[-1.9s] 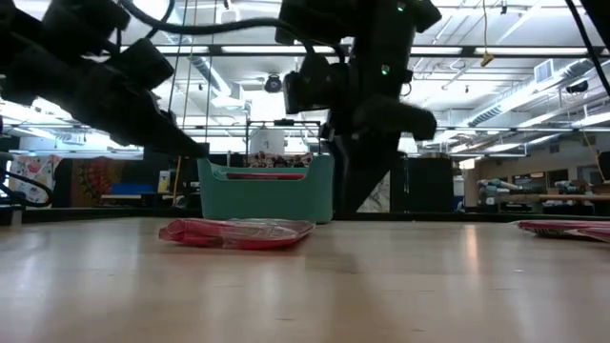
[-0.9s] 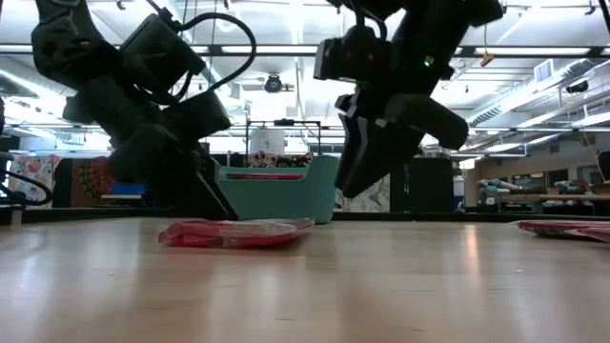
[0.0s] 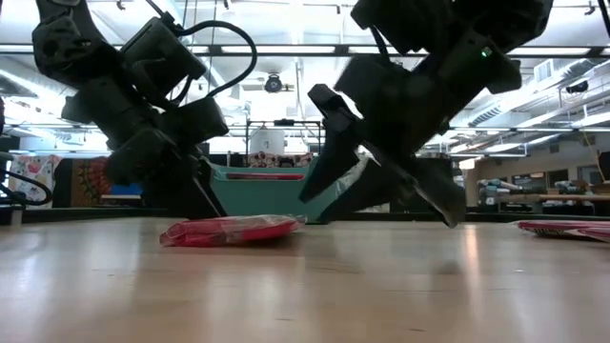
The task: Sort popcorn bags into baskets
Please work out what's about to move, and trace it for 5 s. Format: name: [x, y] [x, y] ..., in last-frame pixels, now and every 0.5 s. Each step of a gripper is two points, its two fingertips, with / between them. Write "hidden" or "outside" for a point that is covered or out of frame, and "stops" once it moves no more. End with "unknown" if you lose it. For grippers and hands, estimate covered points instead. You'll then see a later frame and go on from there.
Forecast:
red popcorn bag: [232, 231] [224, 224] [222, 219] [230, 207] [256, 175] [287, 135] [285, 124] [268, 149] [263, 166] [264, 172] [264, 173]
robot's left gripper: [226, 231]/[218, 233] [226, 230]/[219, 233] [229, 228]/[221, 231] [235, 213]/[226, 214] [238, 144]/[236, 142] [221, 114]/[218, 108] [211, 112]/[207, 104] [207, 123]/[202, 116] stops
robot's right gripper: [319, 220]/[303, 199] [279, 215]/[266, 191] [269, 207]/[260, 190] [267, 198]/[266, 197] [280, 153]/[280, 152] [303, 116]/[303, 115] [291, 109]/[291, 109] [267, 137]/[267, 137] [259, 156]/[260, 155] [265, 138]/[272, 131] [306, 103]/[311, 103]

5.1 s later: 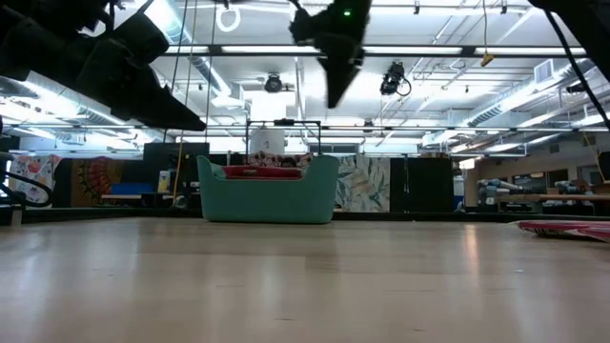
red popcorn bag: [576, 229] [576, 229] [578, 230] [513, 233] [396, 231] [396, 231] [397, 230] [399, 227] [403, 226] [401, 226] [386, 220]
robot's left gripper: [205, 126]/[201, 121] [204, 129]/[200, 123] [205, 128]/[200, 123] [205, 128]/[200, 123] [214, 128]/[209, 120] [266, 152]/[264, 148] [305, 189]/[306, 190] [317, 223]/[320, 228] [314, 233]/[317, 236] stops
robot's right gripper: [328, 108]/[332, 107] [419, 141]/[415, 139] [594, 206]/[586, 200] [463, 214]/[459, 221] [361, 113]/[355, 124] [419, 151]/[405, 154] [473, 180]/[448, 178] [432, 175]/[410, 170] [438, 221]/[410, 205] [460, 235]/[433, 212] [420, 218]/[403, 194]

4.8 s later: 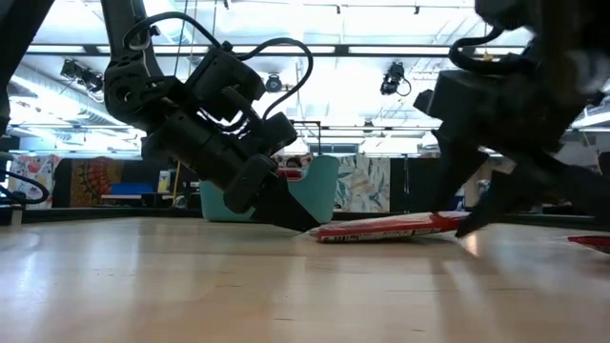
red popcorn bag: [398, 227] [368, 210] [367, 202] [357, 181] [332, 131] [302, 113] [279, 131] [271, 151] [268, 163] stops
robot's left gripper: [314, 234]/[316, 238] [313, 235]/[315, 238] [309, 228]/[309, 231] [264, 173]/[264, 173] [236, 143]/[236, 139] [212, 139]/[212, 134] [204, 127]/[204, 125] [204, 124]/[204, 123] [203, 126]/[203, 125] stops
robot's right gripper: [459, 237]/[435, 213] [381, 209]/[369, 187] [372, 207]/[371, 205] [363, 178]/[362, 175] [327, 114]/[327, 111] [297, 116]/[297, 114] [276, 127]/[277, 125] [265, 159]/[266, 156] [263, 128]/[269, 121] [300, 112]/[301, 115] [435, 123]/[421, 133]

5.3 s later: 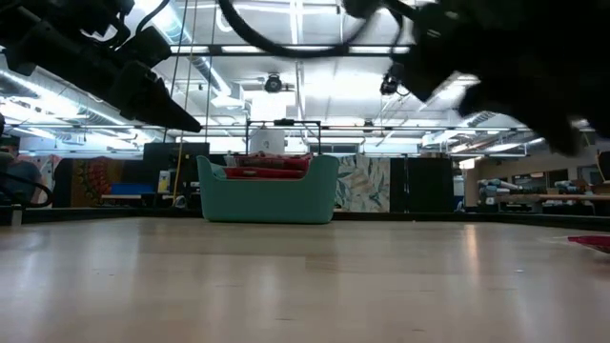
red popcorn bag: [599, 244] [594, 252] [383, 237] [353, 234] [356, 233] [359, 231] [362, 230] [355, 229] [348, 229] [344, 227] [338, 210]
robot's left gripper: [201, 128]/[202, 127] [201, 128]/[202, 127] [205, 124]/[203, 120] [235, 137]/[234, 133] [266, 162]/[265, 158] [292, 210]/[290, 211] [287, 235]/[284, 238] [286, 236]/[283, 239] [285, 236]/[282, 240] [286, 236]/[283, 239] [277, 221]/[270, 221]
robot's right gripper: outside/[582, 151] outside [354, 179]/[344, 176] [357, 146]/[347, 143] [417, 194]/[399, 186] [441, 213]/[420, 200] [439, 199]/[417, 183] [466, 229]/[440, 205] [398, 228]/[379, 201] [387, 245]/[371, 220] [354, 205]/[351, 200]

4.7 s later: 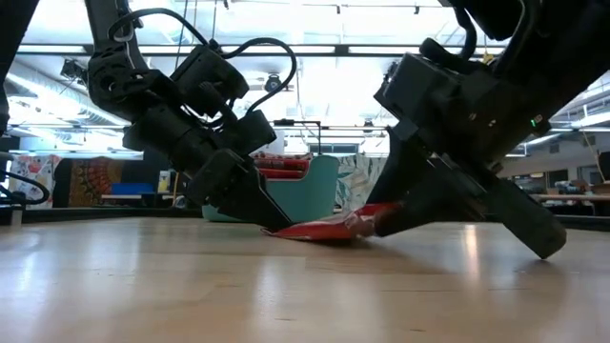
red popcorn bag: [339, 225] [338, 200] [328, 136] [292, 108] [266, 107] [266, 136] [275, 149] [277, 156] stops
robot's left gripper: [286, 235]/[284, 238] [266, 192]/[260, 191] [229, 143]/[221, 137] [217, 129]/[208, 121] [218, 128]/[209, 120] [217, 133]/[209, 127] [217, 134]/[209, 128] [218, 131]/[210, 125] [213, 113]/[205, 104] [195, 90]/[186, 78] [185, 87]/[180, 75]
robot's right gripper: [374, 232]/[363, 212] [353, 194]/[350, 189] [345, 121]/[344, 118] [296, 74]/[296, 73] [276, 102]/[277, 100] [275, 132]/[276, 131] [306, 152]/[308, 149] [324, 122]/[327, 121] [344, 103]/[347, 104] [378, 86]/[380, 91] [415, 83]/[417, 90]

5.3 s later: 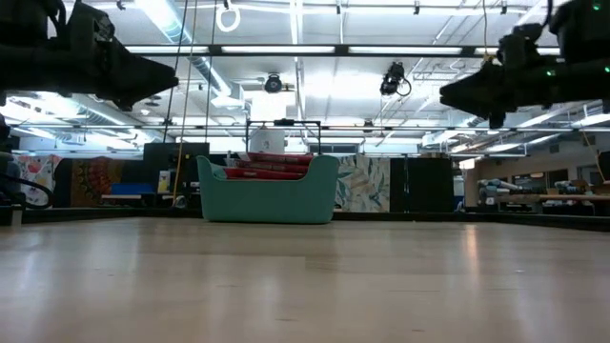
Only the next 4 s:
robot's left gripper: [179, 80]/[176, 72] [166, 75]/[165, 71] [167, 80]/[166, 79] stops
robot's right gripper: [438, 90]/[438, 98] [451, 85]/[450, 94] stops

